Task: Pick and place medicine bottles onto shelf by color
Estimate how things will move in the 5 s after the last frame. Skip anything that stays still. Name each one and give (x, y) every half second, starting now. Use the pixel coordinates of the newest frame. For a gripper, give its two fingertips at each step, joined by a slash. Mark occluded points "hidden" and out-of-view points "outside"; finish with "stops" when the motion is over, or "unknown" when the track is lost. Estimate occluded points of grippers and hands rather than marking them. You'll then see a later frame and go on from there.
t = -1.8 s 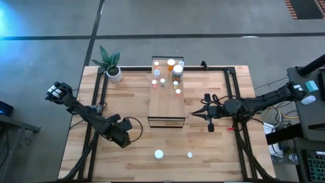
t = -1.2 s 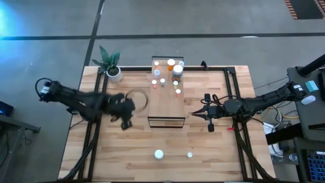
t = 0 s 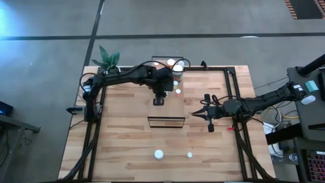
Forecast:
robot's left gripper: (166, 91)/(166, 95) (164, 93)/(164, 96) (164, 90)/(164, 97) (157, 98)/(156, 105) (154, 132)/(154, 134) (153, 144)/(154, 149) (159, 148)/(159, 159) (160, 149)/(158, 160) (163, 150)/(157, 160) (162, 151)/(156, 160) (163, 149)/(158, 157)
robot's right gripper: (192, 115)/(192, 115) (192, 115)/(192, 114) (192, 115)/(192, 114) (192, 114)/(192, 114) (191, 114)/(191, 114) (192, 118)/(192, 118) (194, 122)/(194, 122) stops

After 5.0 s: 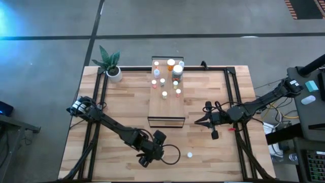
large white medicine bottle: hidden (160, 153) (156, 137) (153, 110) (155, 95) stops
robot's left gripper: (163, 149)/(158, 157) (163, 149)/(160, 155) (155, 137)/(153, 144) (152, 97)/(153, 104) (153, 90)/(154, 97) (154, 88)/(155, 94) (153, 88)/(154, 95) (154, 87)/(155, 96) (154, 83)/(154, 93) (153, 99)/(153, 105) (145, 103)/(145, 106)
robot's right gripper: (194, 123)/(194, 123) (194, 123)/(194, 123) (194, 123)/(194, 123) (194, 123)/(194, 123) (194, 123)/(194, 123) (194, 123)/(194, 123) (194, 123)/(194, 123) (194, 123)/(194, 123) (194, 123)/(194, 123) (194, 120)/(194, 119) (192, 133)/(192, 129)

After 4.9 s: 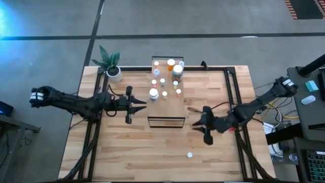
small white-capped yellow bottle: (189, 155) (189, 155) (189, 155) hidden hidden hidden hidden hidden hidden (176, 111) (176, 113)
robot's right gripper: (192, 129)/(192, 126) (190, 154)/(189, 143) (191, 160)/(191, 150) (190, 159)/(189, 152) (188, 158)/(188, 154) (184, 151)/(183, 146) (177, 106)/(179, 101) (177, 104)/(178, 99) (176, 103)/(178, 99) (182, 108)/(182, 103) (179, 113)/(176, 104)

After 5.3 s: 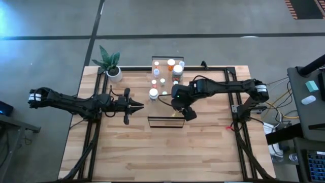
small white-capped yellow bottle: (175, 112) (174, 112) (173, 112) hidden hidden (229, 134) (229, 136) (230, 137) (230, 139) (228, 141) hidden
robot's right gripper: (179, 112)/(176, 105) (177, 112)/(175, 107) (177, 111)/(176, 108) (189, 114)/(189, 111) (213, 129)/(215, 125) (226, 136)/(228, 133) (231, 139)/(233, 136) (232, 142)/(234, 138) (231, 143)/(233, 139) (229, 145)/(231, 141) (226, 146)/(227, 143)

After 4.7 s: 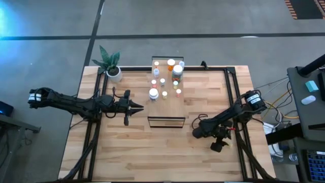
small white-capped yellow bottle: (226, 141) hidden hidden hidden hidden (204, 150) (180, 158) (167, 161) (166, 160) (164, 160) (161, 160)
robot's left gripper: (143, 107)/(143, 109) (144, 110)/(144, 111) (144, 109)/(144, 111) (144, 110)/(144, 111) (143, 113)/(143, 115) (143, 135)/(143, 136) (158, 150)/(156, 156) (161, 156)/(159, 163) (162, 158)/(159, 165) (162, 161)/(161, 164) (161, 162)/(160, 165)
robot's right gripper: (228, 146)/(230, 141) (225, 149)/(225, 149) (227, 149)/(231, 144) (228, 152)/(231, 147) (226, 154)/(228, 151) (201, 157)/(202, 153) (176, 163)/(175, 159) (167, 166)/(166, 162) (166, 166)/(165, 162) (166, 166)/(165, 162) (169, 166)/(167, 158)

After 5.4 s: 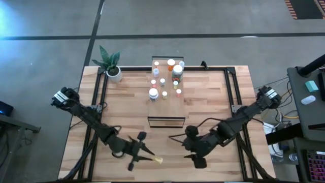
small white-capped yellow bottle: (157, 160) (159, 141) (159, 131) (159, 130) (159, 129) (161, 125) (168, 110) hidden hidden hidden (172, 103)
robot's left gripper: (155, 156)/(153, 160) (154, 137)/(152, 139) (156, 127)/(155, 129) (156, 126)/(154, 128) (156, 126)/(155, 128) (153, 120)/(152, 125) (141, 106)/(140, 112) (136, 103)/(136, 109) stops
robot's right gripper: (184, 157)/(182, 146) (172, 143)/(171, 132) (165, 136)/(164, 126) (160, 132)/(160, 125) (160, 130)/(160, 126) (161, 128)/(161, 124) (169, 113)/(170, 108) (178, 97)/(179, 92) (180, 102)/(180, 98) (180, 100)/(180, 96) (178, 100)/(178, 95)

